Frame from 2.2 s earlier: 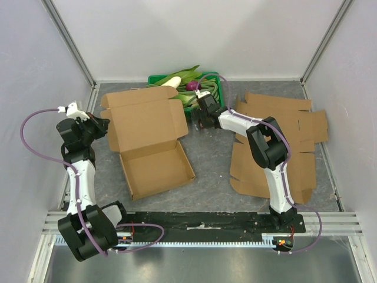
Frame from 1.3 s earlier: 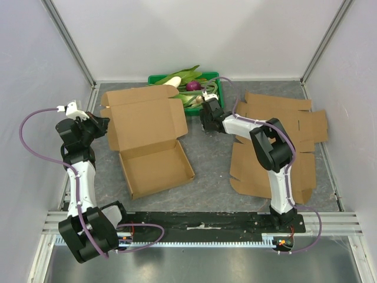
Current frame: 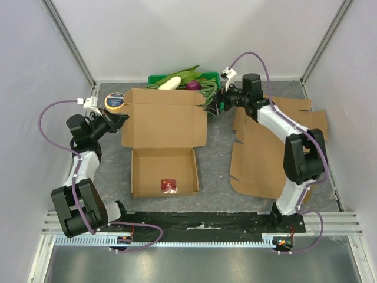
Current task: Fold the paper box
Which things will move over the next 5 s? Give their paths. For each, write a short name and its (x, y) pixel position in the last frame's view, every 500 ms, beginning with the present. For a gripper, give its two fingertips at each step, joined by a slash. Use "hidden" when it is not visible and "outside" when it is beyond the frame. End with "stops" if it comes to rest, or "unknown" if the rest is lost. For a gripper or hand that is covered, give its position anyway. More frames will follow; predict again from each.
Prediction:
brown cardboard box: (165, 142) (165, 139) (167, 129) (175, 122) (176, 125) (177, 126) (176, 125) (175, 123) stops
small red packet: (169, 186) (169, 183) (168, 168) (173, 151) (174, 154) (174, 155) (172, 155) (171, 157) (169, 156) stops
robot's left gripper: (128, 115)/(128, 115) (130, 112)/(130, 112) (114, 110)/(125, 106) (121, 109)/(131, 106) (138, 94)/(147, 98) (137, 90)/(145, 94) (143, 93)/(144, 93) (143, 98)/(143, 98) stops
robot's right gripper: (205, 109)/(214, 100) (192, 99)/(193, 97) (193, 90)/(193, 90) (196, 92)/(196, 92) (199, 92)/(199, 92) (198, 93)/(198, 93) (197, 92)/(197, 92) (210, 99)/(217, 89) (214, 104)/(218, 97) (212, 108)/(217, 101) (210, 111)/(214, 105)

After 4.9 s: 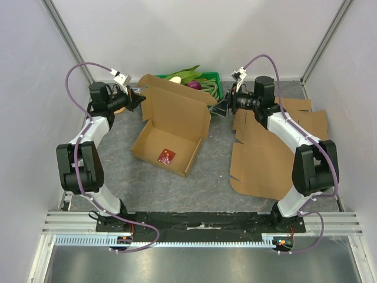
brown cardboard box: (173, 124) (173, 125) (168, 127) (175, 124) (181, 128) (182, 138) (182, 149) (181, 156) (179, 158) (178, 159) (178, 161)
small red packet: (166, 156) (165, 157) (160, 158) (173, 157) (182, 159) (184, 164) (185, 166) (183, 169) (180, 172) (180, 172) hidden
robot's left gripper: (145, 97)/(145, 97) (146, 97)/(146, 97) (146, 97)/(146, 97) (147, 98)/(147, 98) (152, 108)/(152, 108) (150, 120)/(150, 120) (150, 134)/(150, 134) (148, 141)/(148, 141) (148, 141)/(148, 141) (147, 143)/(148, 143) (134, 154)/(141, 153)
robot's right gripper: (210, 110)/(215, 104) (209, 113)/(214, 108) (200, 123)/(205, 120) (210, 110)/(210, 110) (214, 110)/(214, 110) (215, 120)/(215, 120) (215, 133)/(215, 133) (209, 154)/(226, 152) (191, 125)/(208, 120) (158, 126)/(167, 133) (158, 136)/(165, 143)

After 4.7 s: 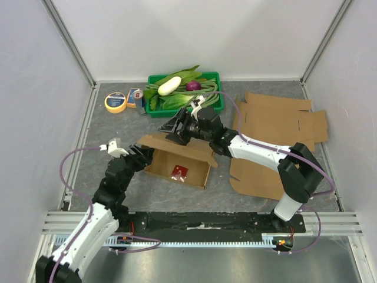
brown cardboard box: (178, 159) (177, 163) (180, 166) (177, 167) (179, 168) (183, 170) (187, 171) (188, 172) (190, 173) (190, 171) (195, 169)
robot's left gripper: (142, 153)/(152, 148) (134, 147)/(140, 147) (168, 156)/(170, 155) (162, 154)/(170, 152) (148, 151)/(155, 147) (153, 166)/(160, 160) (148, 162)/(156, 155) (158, 172)/(163, 168) (156, 175)/(161, 171) (149, 169)/(160, 160) (158, 174)/(166, 166)
robot's right gripper: (159, 129)/(166, 136) (159, 147)/(167, 152) (179, 163)/(186, 161) (193, 174)/(202, 170) (205, 169)/(220, 167) (200, 170)/(213, 171) (203, 168)/(217, 167) (210, 172)/(225, 168) (213, 177)/(222, 174) (217, 165)/(224, 166) (224, 163)/(226, 164)

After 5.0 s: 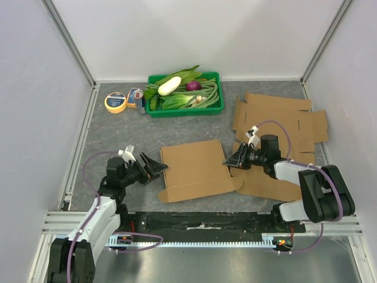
brown cardboard box: (196, 169) (196, 167) (196, 165) (194, 162) (192, 160) (191, 156) (192, 150) (194, 143) (196, 140) stops
robot's left gripper: (159, 174)/(166, 166) (165, 177)/(172, 170) (172, 173)/(175, 167) (163, 165)/(165, 155) (164, 170)/(164, 158) (165, 169)/(164, 157) (157, 162)/(159, 147) (128, 143)/(139, 139) (154, 129)/(163, 131) (153, 131)/(162, 133) (160, 129)/(160, 129)
robot's right gripper: (224, 163)/(226, 164) (226, 163)/(227, 164) (225, 161)/(232, 165) (185, 181)/(196, 159) (185, 181)/(189, 161) (184, 174)/(186, 158) (188, 168)/(191, 155) (188, 151)/(192, 137) (186, 147)/(189, 134) stops

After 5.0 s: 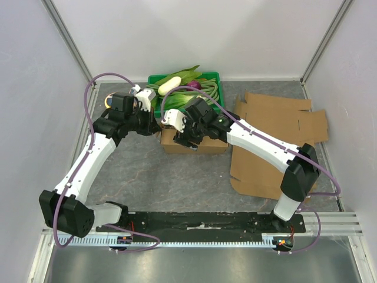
robot's right gripper: (185, 146)/(189, 131) (186, 144)/(191, 128) (186, 142)/(192, 125) (184, 139)/(192, 121) (183, 137)/(194, 122) (184, 138)/(195, 122) (184, 139)/(193, 123) (186, 132)/(198, 118) stops

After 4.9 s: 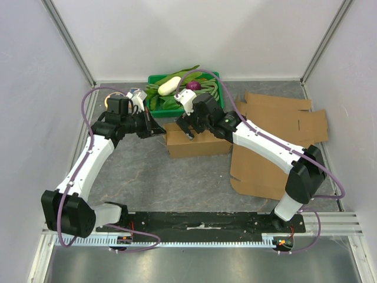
robot's right gripper: (185, 130)/(199, 115) (184, 129)/(198, 115) (184, 130)/(199, 116) (232, 130)/(250, 122) (235, 128)/(244, 124) (234, 123)/(234, 123) (231, 125)/(231, 125) (232, 127)/(232, 127) (232, 132)/(232, 132) (225, 127)/(237, 126) (230, 123)/(232, 123)

